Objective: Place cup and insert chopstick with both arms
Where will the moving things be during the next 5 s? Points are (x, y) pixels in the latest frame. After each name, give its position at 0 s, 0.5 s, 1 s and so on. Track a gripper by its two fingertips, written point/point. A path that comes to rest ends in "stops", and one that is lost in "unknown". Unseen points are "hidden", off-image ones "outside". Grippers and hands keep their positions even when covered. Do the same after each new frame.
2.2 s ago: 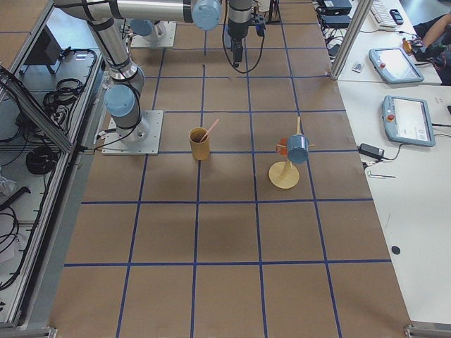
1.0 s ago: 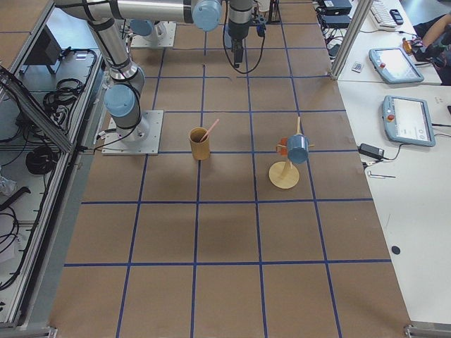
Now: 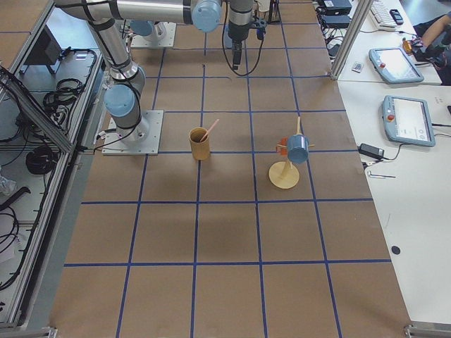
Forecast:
light blue cup: (231, 37) (231, 37) hidden hidden hidden hidden (248, 51) (252, 60) (256, 68) stops
robot's left gripper: outside outside (234, 9)/(235, 18) (230, 17)/(231, 25) (231, 26)/(231, 29) (235, 24)/(235, 25) (244, 36)/(244, 36) (255, 53)/(255, 53) (255, 60)/(255, 60) (256, 53)/(259, 56) (257, 24)/(262, 32)
robot's right gripper: (235, 55)/(235, 69) (235, 60)/(234, 74) (235, 85)/(234, 99) (234, 101)/(234, 115) (222, 112)/(220, 127) (216, 115)/(213, 129) (211, 126)/(209, 132) (211, 126)/(209, 132) (214, 126)/(213, 130) stops

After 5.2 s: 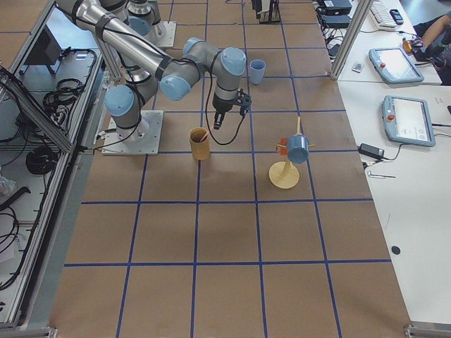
pink chopstick: (207, 134) (207, 134) (212, 127) (217, 119) (222, 111) (239, 86) (256, 61) (266, 44) (264, 46) (262, 50) (260, 59)
robot's left gripper: (255, 11)/(259, 19) outside outside stops
robot's right gripper: (217, 126)/(216, 130) (217, 126)/(216, 130) (214, 123)/(214, 125) (217, 116)/(217, 118) (232, 97)/(232, 99) (260, 64)/(260, 66) (271, 40)/(271, 42) (270, 29)/(270, 31) (269, 33)/(269, 34) (267, 36)/(267, 37) (267, 32)/(266, 39)

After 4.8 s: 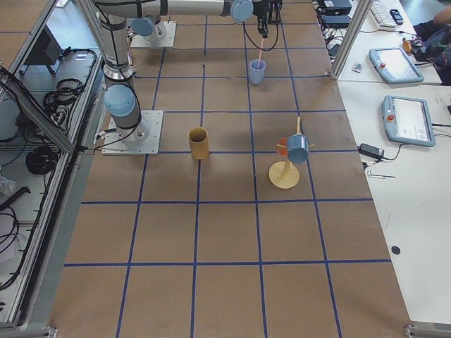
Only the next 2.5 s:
pink chopstick: (261, 52) (258, 67) stops
robot's right gripper: (266, 35)/(266, 38) (268, 28)/(266, 40) (261, 32)/(259, 44) (251, 45)/(250, 57) (249, 51)/(249, 65) (241, 56)/(241, 69)

